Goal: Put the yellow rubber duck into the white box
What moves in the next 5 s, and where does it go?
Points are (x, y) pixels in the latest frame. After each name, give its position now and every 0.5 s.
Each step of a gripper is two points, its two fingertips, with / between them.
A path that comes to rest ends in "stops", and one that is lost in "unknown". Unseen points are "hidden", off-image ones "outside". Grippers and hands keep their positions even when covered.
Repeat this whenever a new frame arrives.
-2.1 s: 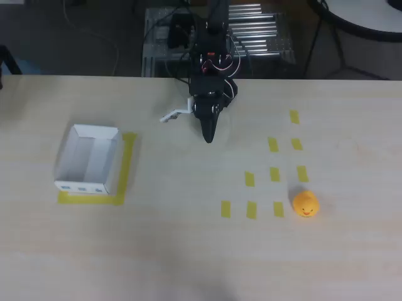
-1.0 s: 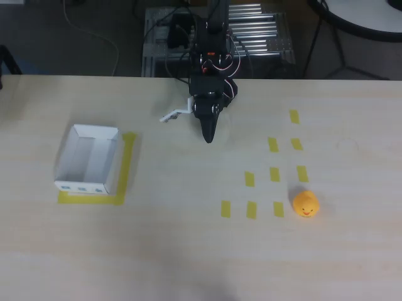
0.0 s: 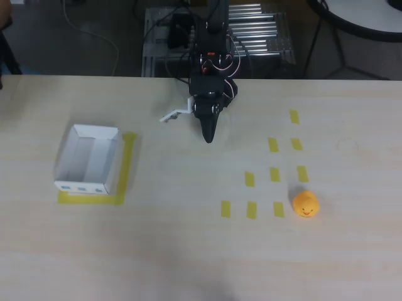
yellow rubber duck: (306, 204) (306, 204) (306, 204) (306, 204) (306, 204) (306, 204) (306, 204) (303, 204) (298, 203) (283, 195) (149, 95)
gripper: (209, 143)/(209, 143) (208, 144)/(208, 144) (204, 138)/(204, 138) (227, 143)/(253, 165) (258, 160)/(298, 189) (275, 181)/(318, 210) (283, 188)/(326, 215) (285, 194)/(317, 216) (293, 202)/(301, 210) (278, 196)/(282, 201) (142, 105)/(138, 103)

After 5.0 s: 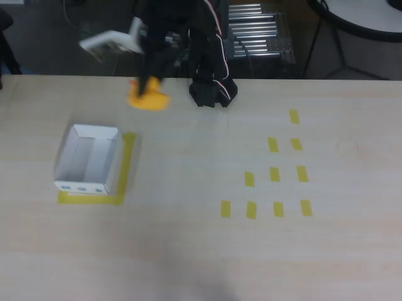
yellow rubber duck: (149, 95) (115, 110) (81, 125) (80, 137) (83, 147) (82, 157) stops
gripper: (142, 105)/(138, 103) (90, 140)/(85, 140) (76, 131)/(70, 131) (80, 136)/(75, 136) (81, 144)/(71, 146) (82, 146)/(68, 147) (81, 142)/(77, 142) (159, 131)/(159, 131) (212, 144)/(212, 144) stops

